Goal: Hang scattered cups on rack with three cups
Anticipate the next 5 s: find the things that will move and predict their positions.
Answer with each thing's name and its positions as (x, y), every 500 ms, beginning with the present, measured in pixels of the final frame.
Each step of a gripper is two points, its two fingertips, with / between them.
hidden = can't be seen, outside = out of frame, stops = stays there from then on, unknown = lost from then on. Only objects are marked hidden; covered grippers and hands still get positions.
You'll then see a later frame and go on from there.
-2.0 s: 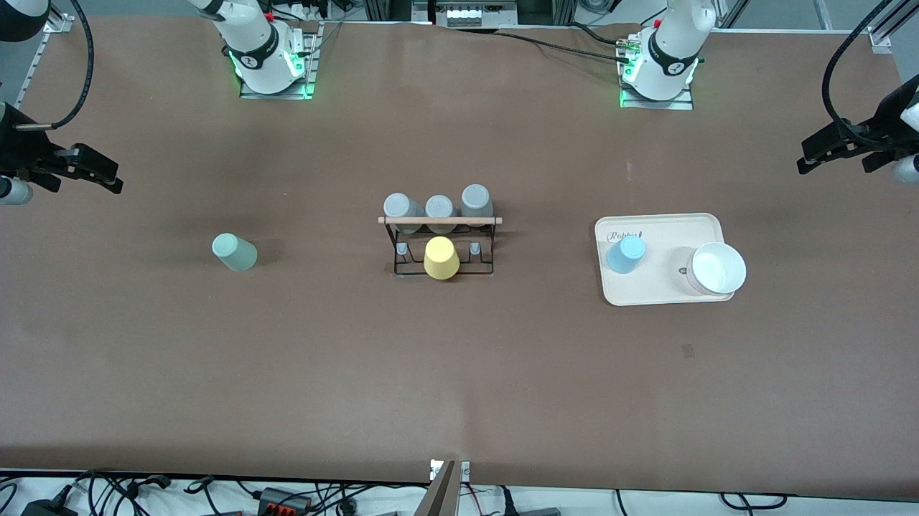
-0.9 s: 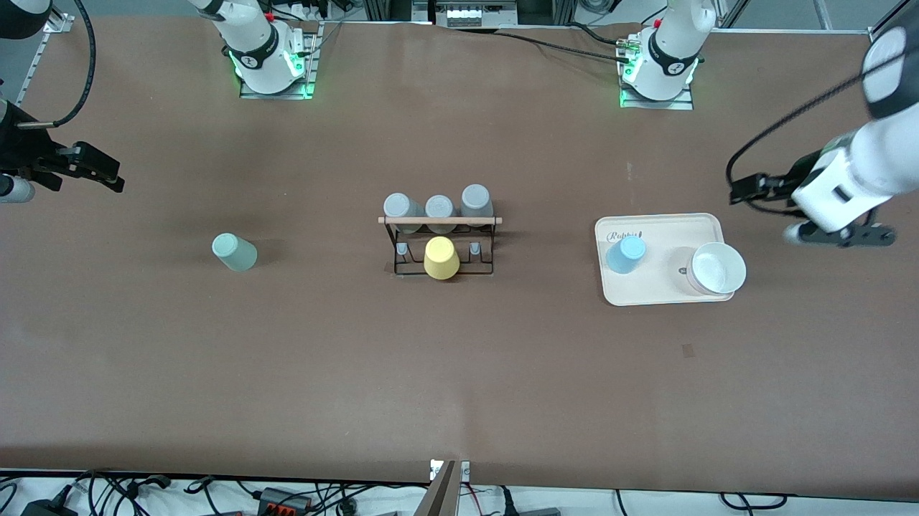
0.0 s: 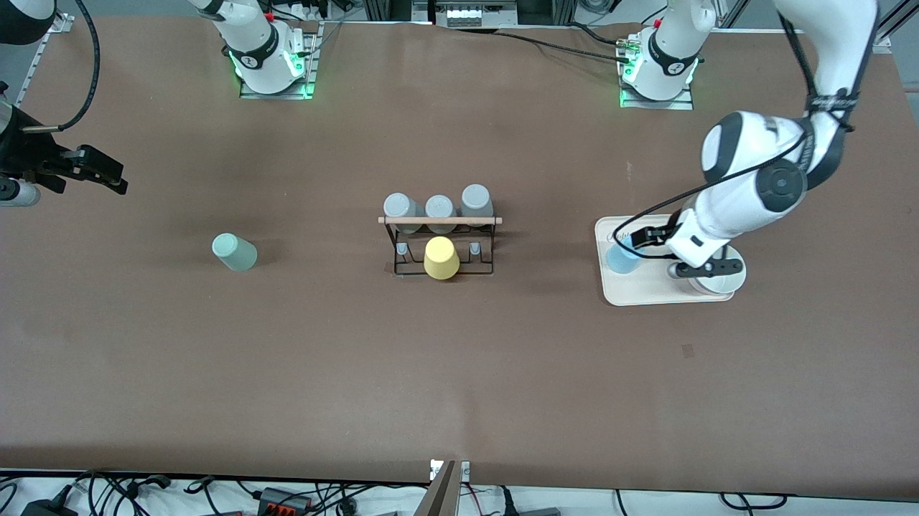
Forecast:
light blue cup: (625, 254) (625, 254) (625, 254) (628, 261) (599, 268) (546, 266) (510, 261) (496, 260) (482, 258) hidden (475, 257)
robot's left gripper: (637, 245)/(676, 242) (615, 247)/(651, 245) (614, 247)/(643, 245) (619, 249)/(645, 247) (605, 265)/(632, 258) (535, 258)/(563, 246) (475, 242)/(502, 230) (465, 238)/(491, 225) (461, 250)/(486, 237) stops

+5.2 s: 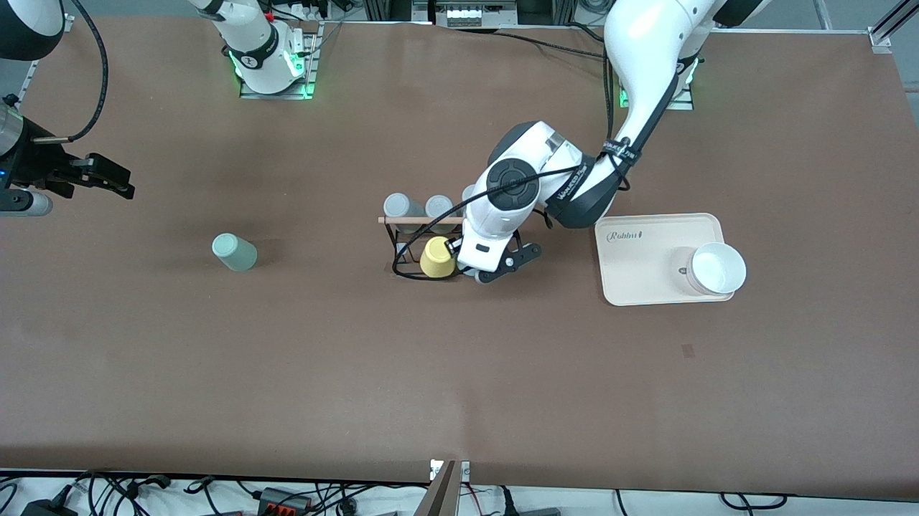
mint green cup: (234, 252) (234, 252) (234, 252) (234, 252) (234, 252) (234, 252) (234, 252) (235, 254) (267, 254) (331, 252) (392, 249)
robot's left gripper: (459, 250)/(485, 236) (487, 252)/(519, 234) (603, 262)/(645, 242) (693, 250)/(741, 238) (748, 195)/(803, 194) (786, 172)/(846, 175) (798, 168)/(860, 170) (809, 148)/(874, 150) (801, 158)/(864, 160) stops
robot's right gripper: (74, 193)/(129, 194) (78, 194)/(133, 195) (114, 213)/(164, 213) (153, 243)/(199, 242) (188, 257)/(228, 256) (206, 253)/(243, 254) (210, 250)/(247, 253) (210, 254)/(236, 256) (239, 255)/(271, 252) (336, 246)/(366, 248) (373, 241)/(403, 244)

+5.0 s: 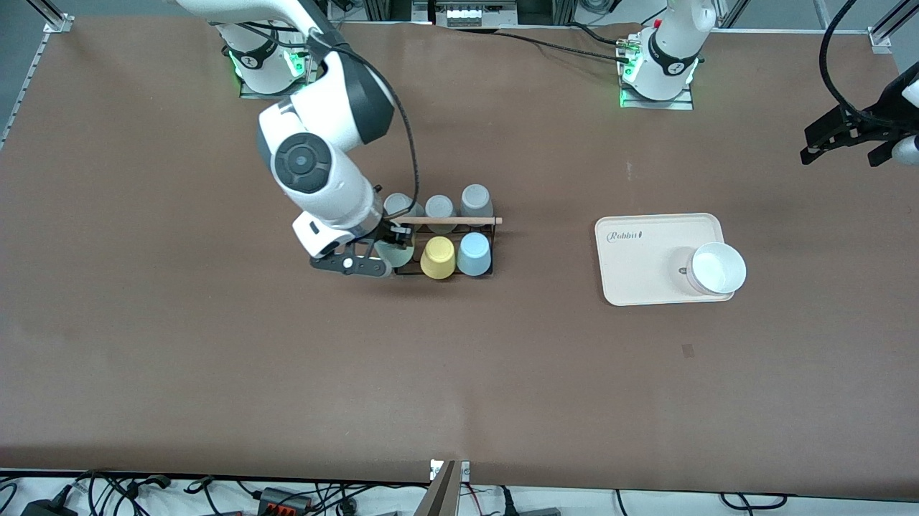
robot's right gripper: (371, 241)/(401, 245) (377, 243)/(406, 247) (378, 249)/(407, 252) (387, 252)/(415, 256) (383, 254)/(415, 258) (361, 260)/(405, 268) (243, 270)/(292, 279) (114, 262)/(167, 270) (31, 245)/(90, 244) (50, 238)/(110, 235) (72, 207)/(128, 205)

